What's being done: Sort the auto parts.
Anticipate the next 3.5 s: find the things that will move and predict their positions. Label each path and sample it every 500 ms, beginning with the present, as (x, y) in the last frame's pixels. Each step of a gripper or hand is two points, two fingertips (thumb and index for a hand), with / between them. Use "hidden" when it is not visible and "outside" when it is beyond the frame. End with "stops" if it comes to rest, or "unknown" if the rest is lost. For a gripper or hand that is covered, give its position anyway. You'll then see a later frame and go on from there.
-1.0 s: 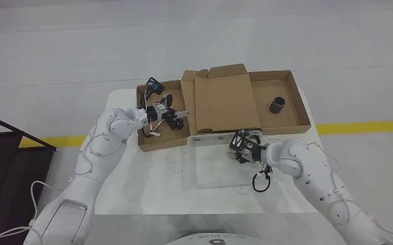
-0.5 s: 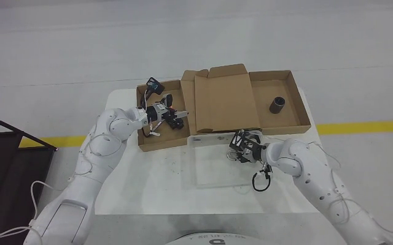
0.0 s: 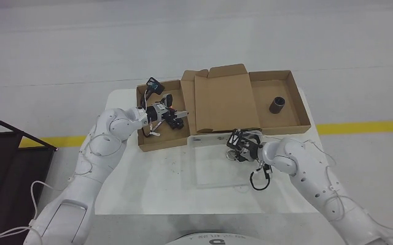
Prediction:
small pale ring: (232, 155) (230, 154) (230, 153) (234, 151) (259, 118) (276, 97) (268, 97) (259, 97)
robot's right gripper: (228, 156)/(234, 145) (229, 150)/(229, 150) (230, 149)/(230, 148) (235, 144)/(235, 144) (258, 107)/(258, 107) (280, 95)/(280, 95) (271, 95)/(279, 94) (272, 89)/(283, 87)

